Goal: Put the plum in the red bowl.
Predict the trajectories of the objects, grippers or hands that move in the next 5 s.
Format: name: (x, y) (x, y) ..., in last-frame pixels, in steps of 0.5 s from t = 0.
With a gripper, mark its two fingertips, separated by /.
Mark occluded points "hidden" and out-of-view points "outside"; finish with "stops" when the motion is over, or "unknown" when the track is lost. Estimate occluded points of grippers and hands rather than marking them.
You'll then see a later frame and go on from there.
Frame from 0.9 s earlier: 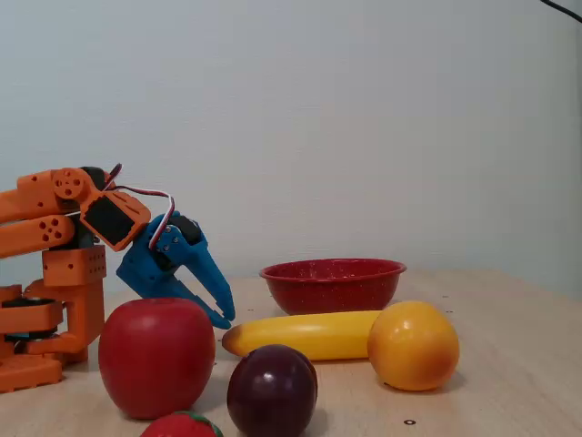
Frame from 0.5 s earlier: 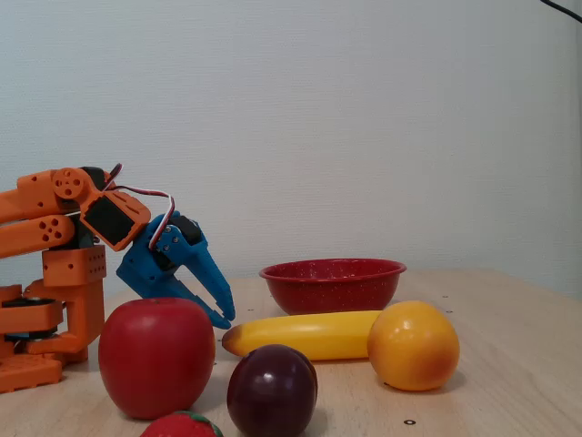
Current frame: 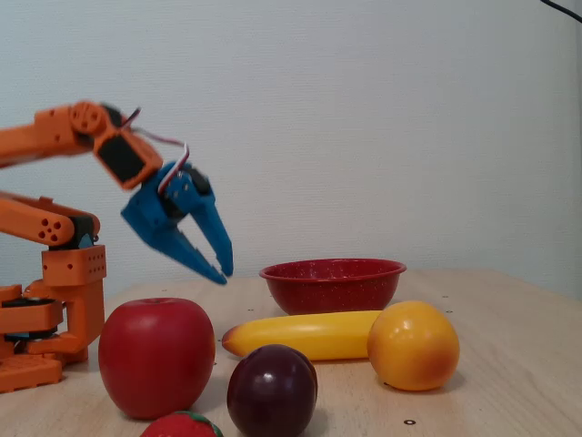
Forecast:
dark purple plum: (272, 391) (272, 391) (272, 391) (272, 391) (268, 391) (265, 391) (264, 391) (268, 362) (275, 314) (281, 258) (283, 171)
blue robot gripper: (225, 283)/(229, 275) (230, 215)/(237, 207) (210, 259)/(306, 237) (195, 334)/(334, 309) (186, 367)/(325, 351) (186, 393)/(326, 380) (199, 410)/(341, 389) (211, 388)/(345, 366) (223, 341)/(342, 323) (237, 286)/(336, 268) (260, 197)/(320, 169)

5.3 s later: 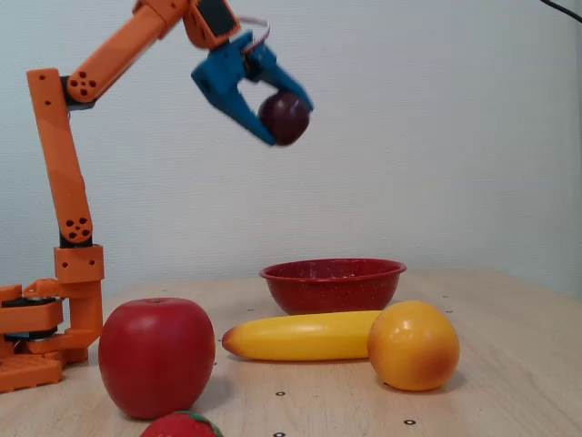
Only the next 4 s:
dark purple plum: (284, 118) (308, 234) (323, 264) (332, 290) stops
blue robot gripper: (274, 144)/(311, 110) (289, 249)/(335, 236) (303, 230)/(342, 214) (314, 181)/(333, 168) (267, 165)/(272, 156) (236, 236)/(240, 226) (233, 302)/(237, 293) (233, 323)/(236, 314) (229, 327)/(233, 318)

